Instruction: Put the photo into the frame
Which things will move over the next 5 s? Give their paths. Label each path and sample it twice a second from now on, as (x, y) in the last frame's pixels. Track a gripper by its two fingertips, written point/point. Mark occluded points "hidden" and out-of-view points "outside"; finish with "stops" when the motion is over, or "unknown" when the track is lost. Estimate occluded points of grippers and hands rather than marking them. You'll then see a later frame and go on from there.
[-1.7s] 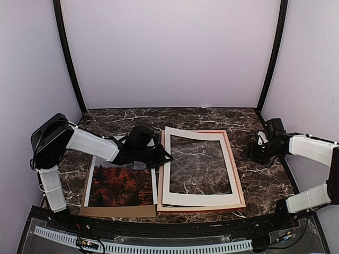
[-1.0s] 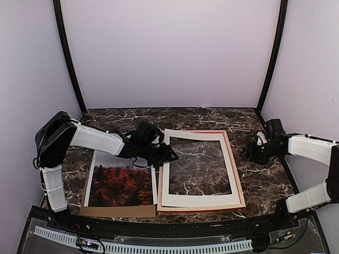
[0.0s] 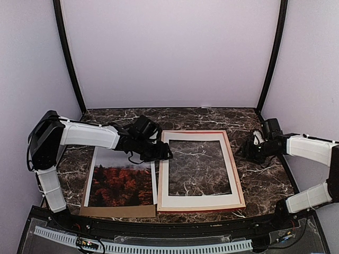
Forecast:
white mat border: (198, 165) (198, 165) (198, 165) (198, 165) (198, 165) (198, 165) (201, 165) (203, 164) stops
wooden picture frame: (198, 166) (198, 166) (198, 166) (198, 166) (198, 166) (198, 166) (201, 165) (203, 164) stops
robot's left gripper: (159, 158)/(172, 157) (164, 161)/(176, 160) (168, 165)/(180, 164) (166, 160)/(179, 160) (119, 132)/(135, 130) (93, 138)/(108, 133) (90, 143)/(104, 136) (90, 154)/(104, 148) (92, 164)/(105, 159) (91, 163)/(104, 158) (89, 164)/(103, 159)
robot's right gripper: (236, 154)/(246, 159) (235, 154)/(245, 158) (235, 154)/(245, 158) (233, 155)/(243, 159) (197, 149)/(209, 152) (139, 160)/(152, 160) (141, 168)/(154, 168) (148, 166)/(162, 166) (148, 166)/(161, 166) stops

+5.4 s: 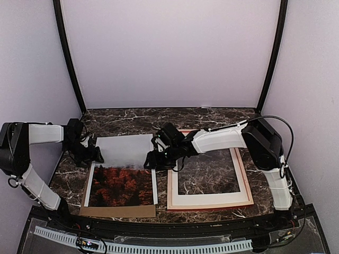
autumn forest photo: (123, 168) (123, 168) (123, 168) (123, 168) (123, 168) (123, 168) (124, 168) (124, 168) (125, 167) (129, 165) (140, 143)
robot's left gripper: (90, 166)/(104, 161) (90, 165)/(103, 161) (91, 165)/(104, 161) (93, 167)/(106, 163) (94, 167)/(108, 164) (95, 167)/(108, 164) (95, 167)/(109, 164) (96, 167)/(110, 164) (97, 167)/(110, 164) (100, 165)/(112, 162) (108, 127)/(118, 120)
robot's right gripper: (145, 168)/(157, 168) (144, 168)/(156, 169) (144, 168)/(156, 169) (144, 168)/(156, 169) (149, 168)/(155, 169) (152, 168)/(155, 169) (153, 168)/(155, 168) (152, 167)/(156, 168) (151, 166)/(155, 167) (152, 166)/(152, 166) (156, 134)/(156, 134)

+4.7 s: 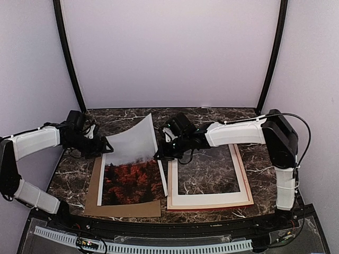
autumn forest photo: (133, 163) (147, 125) (166, 97) (179, 125) (177, 150) (172, 155) (171, 157) (170, 158) (170, 157) (174, 154) (185, 155)
robot's left gripper: (101, 155)/(113, 150) (121, 113)/(131, 104) (129, 111)/(139, 101) (128, 113)/(137, 104) (124, 136)/(132, 125) (123, 149)/(131, 137) (128, 156)/(137, 145) (133, 157)/(139, 149) (137, 156)/(139, 154) (147, 137)/(147, 137) (164, 139)/(164, 139)
robot's right gripper: (155, 158)/(156, 158) (157, 120)/(158, 120) (179, 96)/(179, 96) (172, 111)/(173, 111) (153, 149)/(154, 149) (149, 164)/(149, 164) (146, 165)/(147, 165) (144, 168)/(147, 168) (145, 168)/(152, 167) (176, 146)/(189, 145) (211, 145)/(224, 145)

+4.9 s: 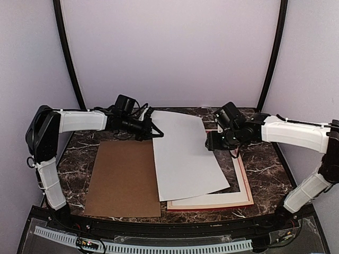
white mat border: (206, 164) (206, 164) (206, 164) (206, 164) (206, 164) (204, 164) (199, 165) stops
wooden picture frame: (206, 164) (206, 164) (206, 164) (206, 164) (206, 164) (204, 164) (199, 166) stops
autumn forest photo: (184, 153) (188, 159) (188, 162) (188, 163) (189, 163) (188, 160) (189, 153) (201, 150) (207, 151) (214, 143) (225, 147)
robot's left gripper: (162, 136)/(162, 135) (166, 143)/(168, 142) (163, 153)/(169, 148) (160, 163)/(166, 156) (162, 161)/(164, 159) (163, 151)/(163, 151) (169, 132)/(169, 132) (193, 125)/(193, 125) (195, 131)/(195, 131) (210, 115)/(210, 115) (205, 131)/(205, 131)
robot's right gripper: (206, 144)/(219, 144) (216, 146)/(228, 146) (232, 156)/(244, 157) (234, 160)/(245, 162) (232, 162)/(243, 164) (231, 162)/(240, 164) (227, 163)/(238, 164) (246, 148)/(257, 151) (249, 151)/(260, 155) stops

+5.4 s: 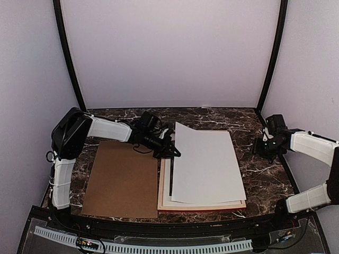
autumn forest photo: (206, 164) (202, 164) (200, 165) stops
robot's left gripper: (180, 156)/(180, 156) (176, 157)/(176, 157) (173, 159)/(173, 159) (172, 162)/(172, 162) (172, 161)/(172, 161) (171, 161)/(171, 161) (171, 161)/(173, 160) (167, 158)/(176, 154) (149, 144)/(162, 143) (98, 148)/(115, 145) (91, 152)/(106, 146)
robot's right gripper: (251, 151)/(261, 154) (250, 151)/(261, 155) (249, 151)/(262, 156) (246, 151)/(263, 156) (246, 151)/(263, 156) (245, 151)/(263, 157) (245, 151)/(262, 157) (245, 151)/(262, 157) (233, 150)/(250, 154) (167, 156)/(186, 155) (136, 175)/(154, 172)

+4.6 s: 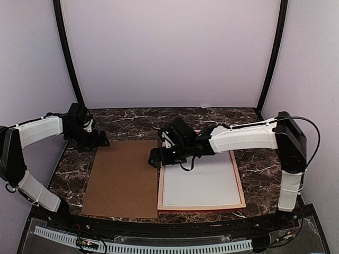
wooden picture frame: (199, 166) (200, 166) (209, 163) (209, 163) stops
autumn forest photo: (199, 166) (200, 166) (209, 163) (209, 163) stops
brown backing board: (124, 176) (124, 176) (124, 176) (125, 176) (131, 176) (129, 169) (128, 166) (131, 162) (139, 158) (154, 157) (171, 157)
robot's left gripper: (93, 150)/(110, 145) (90, 154)/(106, 147) (90, 161)/(105, 155) (92, 167)/(105, 160) (98, 168)/(107, 161) (102, 151)/(106, 145) (103, 146)/(105, 143) (109, 140)/(112, 136) (123, 131)/(125, 125) (146, 123)/(149, 116) (165, 125)/(170, 119)
robot's right gripper: (149, 163)/(168, 160) (138, 176)/(157, 172) (148, 174)/(167, 172) (144, 173)/(162, 173) (147, 171)/(164, 172) (150, 170)/(167, 171) (148, 171)/(163, 172) (146, 171)/(161, 174) (149, 167)/(161, 173) (160, 150)/(172, 157) (180, 119)/(191, 128)

